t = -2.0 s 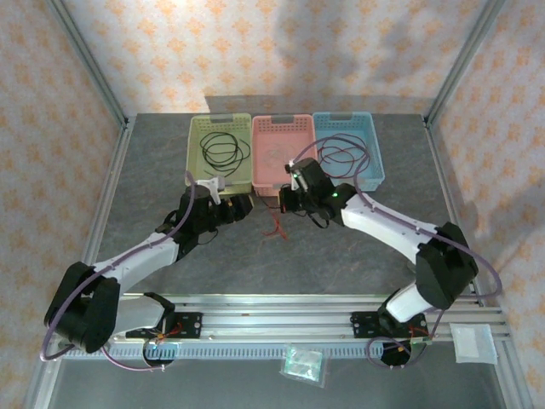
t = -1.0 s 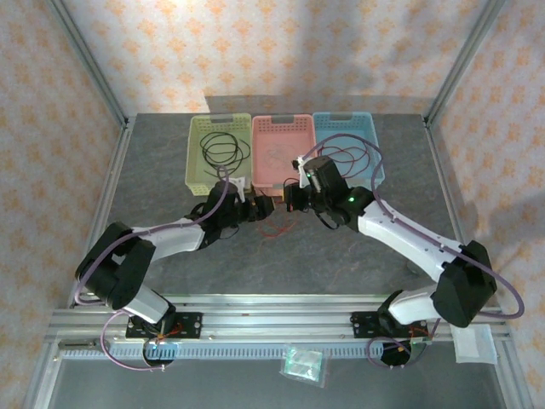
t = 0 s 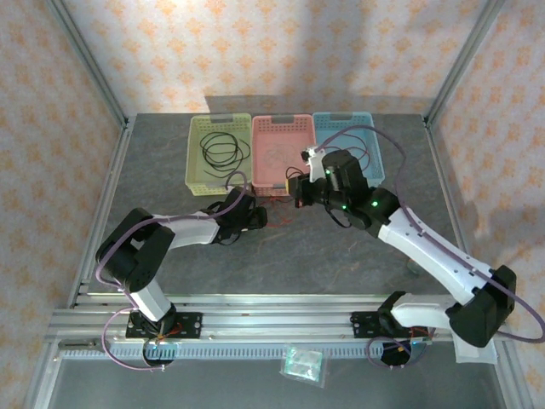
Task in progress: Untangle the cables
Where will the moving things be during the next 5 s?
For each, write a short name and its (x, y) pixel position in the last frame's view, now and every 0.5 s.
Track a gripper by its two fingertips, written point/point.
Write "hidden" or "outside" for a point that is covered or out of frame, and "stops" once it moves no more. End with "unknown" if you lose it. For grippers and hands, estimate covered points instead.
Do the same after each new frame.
black cable: (291, 183) (313, 158) (314, 152) (303, 153) (294, 151) (287, 144) (275, 143) (270, 139) (248, 130) (221, 121) (215, 130)
robot's left gripper: (243, 217)/(262, 215) (244, 218)/(262, 216) (238, 202)/(257, 201) (219, 159)/(239, 159) (230, 149)/(252, 154) (242, 158)/(263, 160) (247, 149)/(257, 148) (250, 145)/(251, 145) (240, 131)/(241, 131) (204, 107)/(205, 106) (207, 111)/(208, 111)
robot's right gripper: (289, 182)/(289, 182) (309, 155)/(309, 155) (319, 146)/(319, 146) (302, 154)/(302, 154) (291, 155)/(291, 155) (286, 142)/(286, 142) (271, 141)/(271, 141) (277, 140)/(277, 140) (281, 140)/(297, 138) (285, 144)/(302, 142) (292, 149)/(309, 146)

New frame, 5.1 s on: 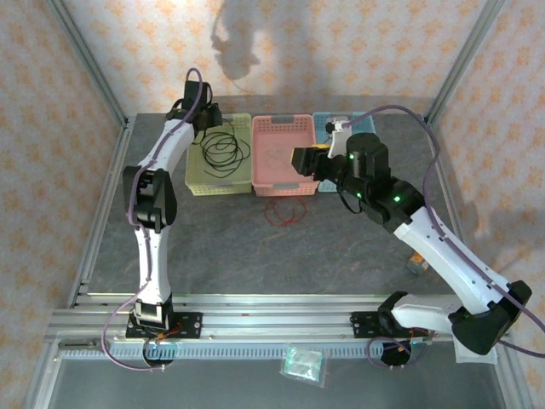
black cable: (217, 134) (220, 142) (222, 148) (225, 154) (225, 154) (226, 155) (227, 150) (229, 144) (231, 152) (232, 159) (232, 161)
robot's left gripper: (210, 116)/(212, 115) (199, 122)/(225, 117) (215, 136)/(237, 130) (214, 125)/(234, 118) (214, 121)/(233, 113) (213, 119)/(232, 111) (196, 120)/(213, 109) (165, 146)/(190, 135) (186, 172)/(214, 165) (217, 204)/(243, 198) (226, 202)/(251, 195)
robot's right gripper: (295, 150)/(312, 148) (299, 150)/(316, 148) (294, 156)/(311, 154) (260, 165)/(273, 166) (228, 147)/(239, 149) (226, 151)/(231, 152) (232, 143)/(232, 143) (228, 133)/(239, 135) (249, 143)/(261, 144) (276, 200)/(290, 199) (290, 205)/(303, 204)

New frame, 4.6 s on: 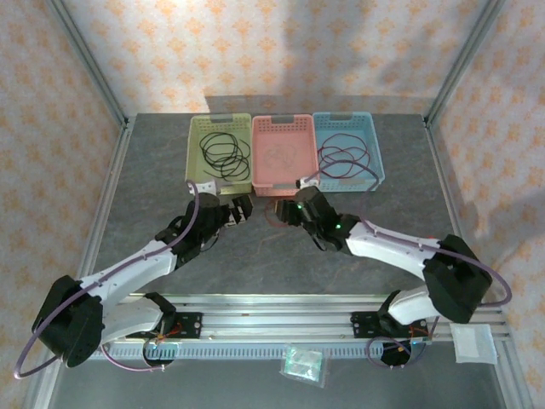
red cable: (284, 211) (285, 211) (286, 211) (287, 212) (289, 212) (291, 212) (294, 206) (306, 185) (317, 168) (328, 163) (341, 156)
robot's left gripper: (219, 205)/(246, 199) (230, 202)/(254, 195) (226, 205)/(245, 194) (207, 196)/(223, 183) (207, 198)/(223, 185) (206, 200)/(223, 187) (207, 193)/(226, 181) (225, 184)/(248, 178) (247, 174)/(270, 175) (263, 149)/(286, 150) (295, 128)/(321, 129)
robot's right gripper: (281, 204)/(297, 203) (290, 208)/(302, 206) (274, 215)/(285, 212) (262, 213)/(276, 210) (260, 211)/(273, 210) (265, 212)/(268, 212) (273, 201)/(273, 201) (299, 182)/(299, 182) (305, 161)/(305, 161) (318, 141)/(318, 141) (348, 125)/(348, 125)

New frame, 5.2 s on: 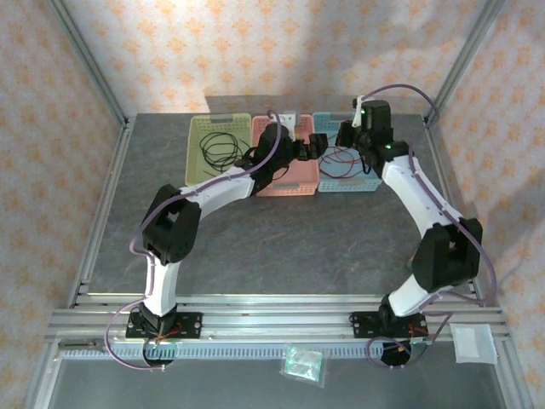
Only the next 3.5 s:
robot's left gripper: (298, 135)/(323, 135) (295, 145)/(320, 143) (294, 148)/(319, 147) (279, 149)/(306, 149) (232, 178)/(261, 177) (177, 188)/(208, 182) (159, 189)/(191, 183) (149, 200)/(179, 193)
robot's right gripper: (344, 128)/(344, 128) (341, 142)/(341, 142) (335, 142)/(347, 144) (339, 128)/(363, 133) (362, 164)/(390, 174) (374, 186)/(404, 197) (376, 187)/(406, 196) (372, 191)/(400, 198)

